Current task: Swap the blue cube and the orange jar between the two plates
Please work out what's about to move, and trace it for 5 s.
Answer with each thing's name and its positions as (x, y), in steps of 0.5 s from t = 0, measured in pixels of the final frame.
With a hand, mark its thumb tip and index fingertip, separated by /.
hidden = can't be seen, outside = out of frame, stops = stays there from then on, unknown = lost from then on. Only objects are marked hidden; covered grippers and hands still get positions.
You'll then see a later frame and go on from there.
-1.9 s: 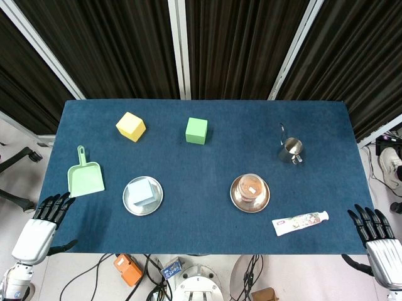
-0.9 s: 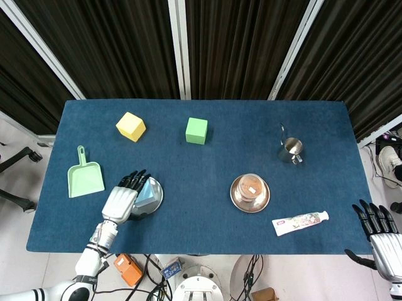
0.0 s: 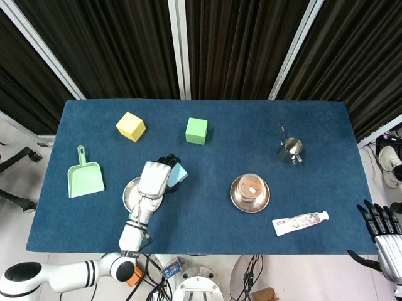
light blue cube: (175, 174) (197, 164) (200, 162) stops
orange jar: (250, 188) (250, 188) (250, 188) (250, 188) (250, 188) (243, 191) (211, 207) (200, 206) (193, 205) stops
left hand: (178, 186)/(180, 161) (199, 176)/(203, 151) (194, 186)/(202, 149) (151, 195)/(155, 152) (115, 200)/(113, 156) (105, 205)/(100, 160) (97, 207)/(89, 162) (93, 207)/(85, 162) (90, 208)/(82, 162) (83, 207)/(73, 162) (82, 206)/(71, 162)
right hand: (348, 251)/(357, 205) (349, 245)/(358, 199) (325, 234)/(325, 188) (281, 213)/(272, 173) (246, 199)/(236, 167) (239, 203)/(230, 179) (214, 217)/(198, 192) (212, 205)/(191, 171) (207, 186)/(185, 149) (197, 176)/(181, 147) (202, 175)/(189, 150)

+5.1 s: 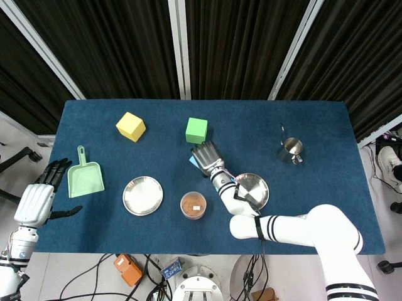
light blue cube: (202, 161) (242, 179) (258, 192) (250, 196) (249, 186) stops
orange jar: (193, 205) (193, 205) (193, 205) (193, 205) (193, 205) (193, 205) (193, 205) (189, 206) (155, 191) (143, 196) (144, 193)
left hand: (82, 206)/(72, 162) (91, 218)/(88, 172) (100, 222)/(101, 177) (102, 224)/(104, 179) (126, 231)/(132, 187) (168, 243)/(183, 202) (192, 230)/(210, 193) (195, 218)/(201, 193) (161, 203)/(165, 177) (142, 213)/(155, 175) (120, 220)/(125, 179)
right hand: (203, 176)/(191, 150) (242, 192)/(231, 167) (259, 205)/(242, 170) (250, 215)/(236, 176) (270, 223)/(266, 182) (315, 239)/(322, 194) (330, 245)/(340, 198) (329, 246)/(338, 199) (327, 247)/(334, 199) (324, 249)/(329, 201) (327, 249)/(335, 202)

